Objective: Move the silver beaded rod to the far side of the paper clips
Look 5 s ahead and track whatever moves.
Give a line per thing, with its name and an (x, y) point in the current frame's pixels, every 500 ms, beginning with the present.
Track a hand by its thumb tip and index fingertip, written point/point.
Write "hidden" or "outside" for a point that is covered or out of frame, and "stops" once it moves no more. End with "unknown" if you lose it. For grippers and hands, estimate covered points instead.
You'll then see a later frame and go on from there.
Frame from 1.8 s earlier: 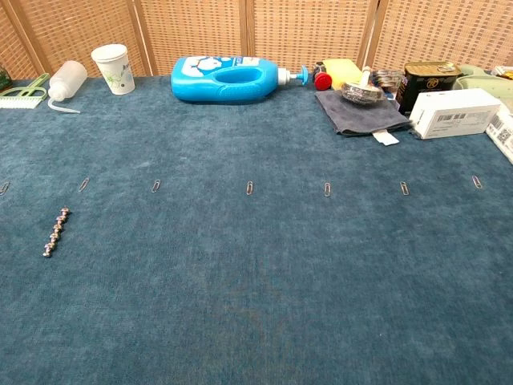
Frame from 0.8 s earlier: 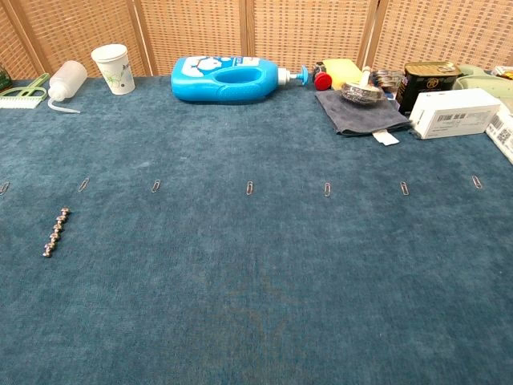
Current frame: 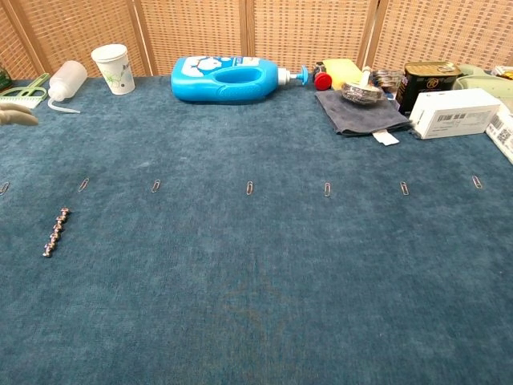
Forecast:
silver beaded rod: (57, 233) (57, 233) (57, 233) (57, 233) (57, 233) (58, 232) (62, 229) (70, 224) (79, 218) (87, 215) (89, 216)
five-fingered robot hand: (0, 192)/(38, 122) (2, 220)/(50, 146) (16, 230)/(59, 155) (34, 237)/(77, 164) (41, 240)/(83, 168) (48, 241)/(90, 171) (58, 237)/(98, 169) (71, 232)/(109, 165) (87, 226)/(123, 160) (102, 217)/(133, 151) (110, 212)/(139, 143)

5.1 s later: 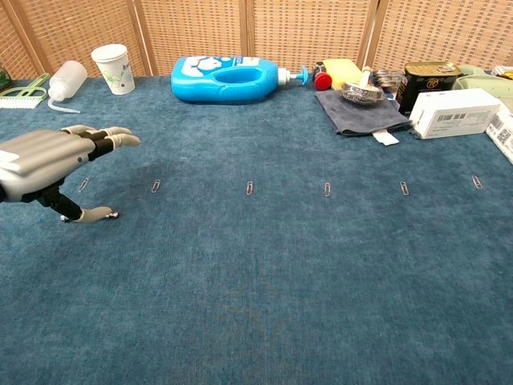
five-fingered robot hand: (111, 211)/(140, 142) (92, 184)/(104, 159) (93, 183)/(101, 170) (93, 195)/(100, 181) (90, 199)/(98, 186) (92, 206)/(99, 193) (104, 214)/(111, 202) (111, 218)/(118, 207) (113, 219)/(119, 209) (114, 218)/(117, 211) (109, 216)/(112, 209)

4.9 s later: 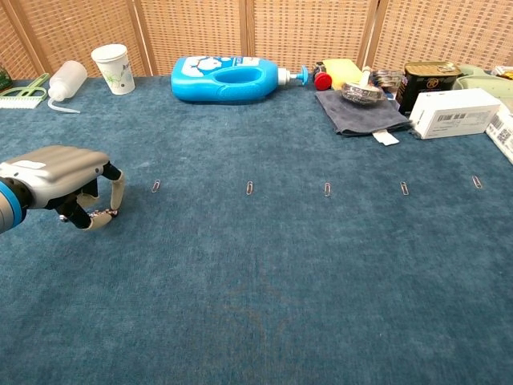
silver beaded rod: (89, 215) (83, 213) (79, 195) (50, 143) (16, 136) (2, 142) (6, 166) (27, 166) (58, 161) (100, 162) (104, 162)
metal paper clip: hidden hidden hidden (4, 188) (4, 188) (4, 188) (4, 188) (19, 181) (46, 174) (88, 174) (91, 175)
five-fingered robot hand: (111, 216)/(114, 209) (104, 215)/(107, 209) (101, 199)/(103, 191) (71, 144)/(73, 136) (36, 131)/(38, 124) (6, 141)/(8, 135) (17, 160)/(19, 154) (40, 159)/(42, 152) (71, 153)/(73, 147) (113, 154)/(115, 148) (118, 155)/(119, 149)

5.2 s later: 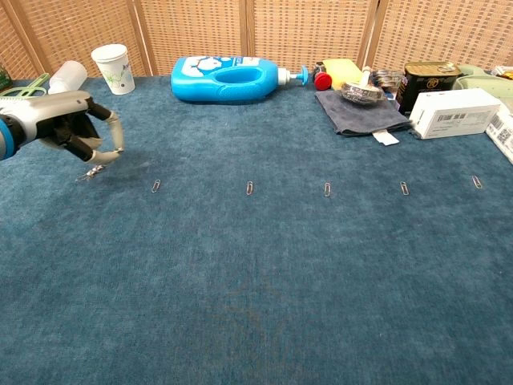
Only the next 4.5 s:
silver beaded rod: (105, 162) (148, 159) (176, 169) (149, 127) (134, 105) (133, 101) (152, 128) (155, 137) stops
metal paper clip: (91, 176) (133, 172) (161, 180) (134, 138) (119, 115) (117, 111) (135, 139) stops
metal paper clip: (83, 177) (125, 173) (151, 181) (125, 138) (111, 114) (110, 109) (129, 136) stops
metal paper clip: (155, 186) (155, 186) (155, 186) (130, 141) (116, 117) (115, 112) (132, 140) stops
five-fingered robot hand: (119, 154)/(120, 148) (161, 152)/(163, 146) (188, 164)/(190, 157) (162, 122)/(165, 115) (149, 101)/(150, 94) (147, 97)/(149, 91) (155, 111)/(161, 103) (143, 118)/(159, 88) outside outside

